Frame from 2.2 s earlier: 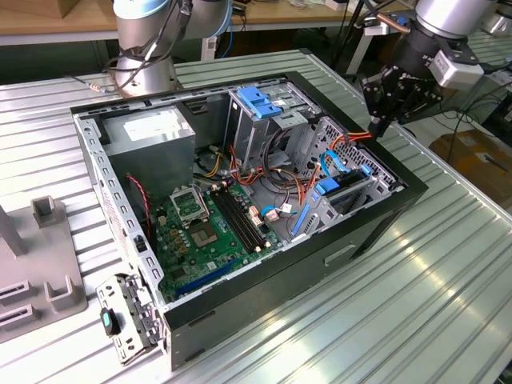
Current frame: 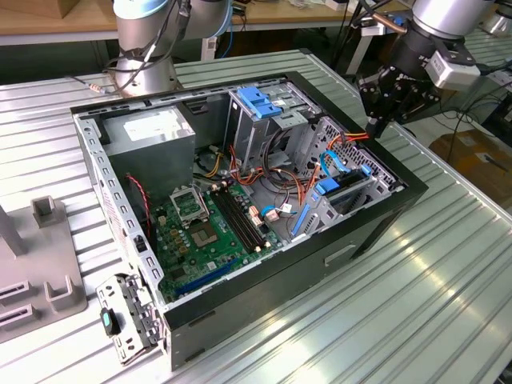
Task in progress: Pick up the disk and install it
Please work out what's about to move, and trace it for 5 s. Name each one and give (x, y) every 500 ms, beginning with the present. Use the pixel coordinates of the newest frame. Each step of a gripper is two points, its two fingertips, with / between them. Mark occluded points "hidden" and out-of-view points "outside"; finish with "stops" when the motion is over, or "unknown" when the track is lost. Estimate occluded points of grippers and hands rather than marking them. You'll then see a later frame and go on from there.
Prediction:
SATA power cable connector: (372, 136) (372, 136) (373, 137) (372, 137) (370, 138) (370, 139) (370, 139) (370, 139) (369, 139) (367, 140) (364, 142)

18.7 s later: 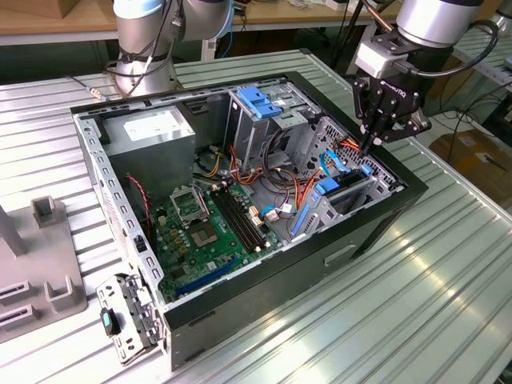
SATA power cable connector: (362, 153) (359, 154) (356, 155) (354, 157) (353, 159) (353, 162) (352, 164) (352, 166) stops
gripper: (366, 146)/(369, 149) (363, 149)/(366, 152) (357, 148)/(360, 150) (361, 152)/(364, 154) (358, 157)/(361, 160) (357, 157)/(359, 160) (356, 158)/(358, 161) stops

